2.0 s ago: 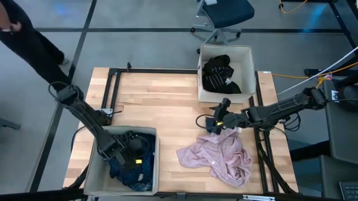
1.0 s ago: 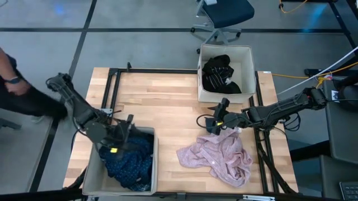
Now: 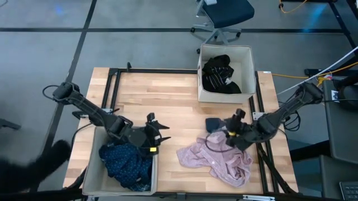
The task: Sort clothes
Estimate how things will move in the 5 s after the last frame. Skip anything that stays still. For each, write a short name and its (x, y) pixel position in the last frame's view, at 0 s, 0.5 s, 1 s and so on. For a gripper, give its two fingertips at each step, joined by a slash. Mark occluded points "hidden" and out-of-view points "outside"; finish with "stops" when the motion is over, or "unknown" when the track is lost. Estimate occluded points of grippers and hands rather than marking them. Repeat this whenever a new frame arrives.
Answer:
pink shirt: (219, 156) (222, 162) (224, 164) (224, 161) stops
gray sock with blue patch: (221, 126) (222, 127) (220, 127) (216, 125) (208, 124) (196, 125) (184, 126) (180, 126) (178, 126) (169, 130) (157, 140)
dark blue sock with purple patch: (214, 124) (214, 125) (214, 125) (211, 122) (206, 121) (195, 121) (185, 121) (182, 121) (180, 121) (185, 118) (189, 118)
robot's left gripper: (170, 128)/(171, 137) (168, 129)/(169, 137) (168, 129)/(169, 137) (168, 129)/(169, 137) (169, 128)/(171, 136) (171, 122)/(172, 130) (172, 121)/(174, 129) (175, 119)/(177, 127) (176, 122)/(176, 124) (170, 129)/(170, 129) (151, 138)/(151, 138)
robot's right gripper: (221, 131)/(224, 122) (223, 145)/(224, 136) (213, 129)/(216, 120) (211, 128)/(212, 122) (203, 119)/(203, 118) (186, 122)/(186, 121) (183, 124)/(183, 123) (181, 124)/(181, 123) (180, 125)/(180, 124) (184, 121)/(184, 120) (189, 121)/(189, 120)

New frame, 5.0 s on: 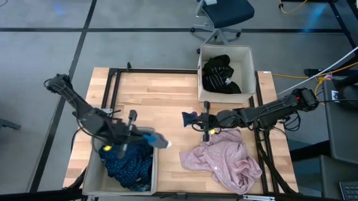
gray sock with blue patch: (157, 140) (148, 151) (139, 162) (135, 166) stops
dark blue sock with purple patch: (189, 118) (189, 119) (189, 119) (188, 120) (187, 121) (186, 125) (185, 130) (182, 134) (173, 139) (144, 150) (134, 158)
robot's left gripper: (151, 138)/(151, 138) (130, 158)/(130, 158) (142, 154)/(142, 155) (134, 149)/(132, 155) (158, 121)/(158, 129) (177, 121)/(178, 128) (182, 124)/(182, 131) (182, 133)/(182, 134) (174, 136)/(174, 137) (141, 148)/(141, 148) (141, 151)/(141, 151)
robot's right gripper: (189, 121)/(189, 120) (189, 121)/(189, 120) (188, 122)/(188, 121) (188, 122)/(188, 121) (187, 122)/(187, 121) (187, 129)/(187, 128) (185, 135)/(185, 134) (184, 134)/(183, 133) (189, 137)/(188, 128) (194, 138)/(193, 128) (194, 136)/(193, 126)

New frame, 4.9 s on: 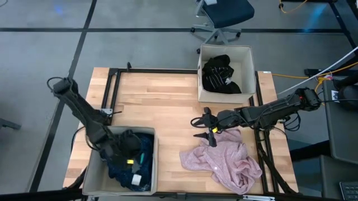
pink shirt: (224, 160) (224, 160) (224, 160) (224, 160) (224, 160) (221, 158) (215, 155) (208, 153) (196, 150) (180, 148) (157, 143)
dark blue sock with purple patch: (133, 158) (135, 159) (139, 159) (141, 159) (141, 159) (141, 159) (141, 159) (141, 159) (141, 159) (141, 159) hidden
robot's left gripper: (141, 152)/(141, 152) (143, 151)/(143, 153) (134, 152)/(133, 156) (141, 128)/(140, 134) (160, 127)/(160, 133) (162, 127)/(163, 133) (162, 127)/(163, 133) (162, 128)/(163, 134) (153, 144)/(152, 150) (133, 134)/(130, 141) (124, 118)/(120, 125)
robot's right gripper: (194, 136)/(193, 126) (194, 136)/(193, 126) (194, 135)/(194, 125) (206, 136)/(206, 126) (226, 156)/(228, 147) (224, 155)/(225, 146) (222, 151)/(223, 145) (218, 143)/(218, 142) (198, 148)/(198, 147) (178, 141)/(178, 139) (150, 131)/(150, 130)

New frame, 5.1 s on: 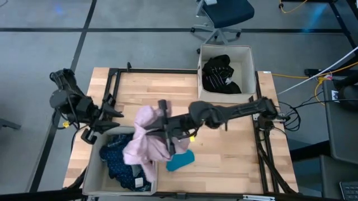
pink shirt: (152, 142) (125, 154) (135, 152) (138, 151) (135, 152) (133, 156) (133, 157) (134, 155) (132, 157) (130, 158) (128, 160)
robot's left gripper: (123, 117)/(119, 124) (122, 115)/(119, 122) (127, 120)/(123, 128) (139, 136)/(137, 143) (147, 143)/(147, 149) (138, 150)/(140, 155) (138, 152)/(139, 157) (135, 149)/(135, 154) (144, 135)/(145, 141) (137, 141)/(139, 146) (138, 146)/(139, 151)
robot's right gripper: (144, 133)/(144, 131) (130, 138)/(129, 136) (130, 147)/(129, 145) (141, 157)/(137, 145) (174, 163)/(171, 150) (188, 157)/(186, 146) (184, 162)/(183, 152) (179, 161)/(179, 151) stops

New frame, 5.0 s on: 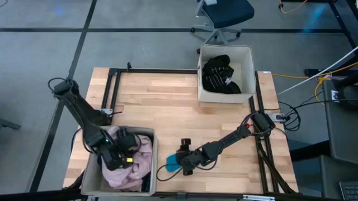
teal sock: (178, 161) (177, 159) (167, 156) (141, 150) (131, 148) (133, 151) stops
robot's left gripper: (138, 146)/(139, 151) (137, 135)/(137, 140) (136, 132)/(135, 138) (131, 126)/(131, 132) (132, 126)/(131, 132) (132, 125)/(131, 131) (143, 112)/(143, 118) (151, 102)/(151, 102) (148, 104)/(148, 104) (146, 105)/(146, 105) (144, 110)/(144, 110)
robot's right gripper: (178, 161)/(178, 152) (179, 155)/(179, 155) (175, 153)/(175, 152) (147, 147)/(147, 145) (135, 146)/(135, 144) (138, 149)/(138, 141) (181, 133)/(181, 127) (206, 124)/(206, 124) (217, 125)/(217, 125) (224, 127)/(224, 126) (225, 117)/(225, 117)

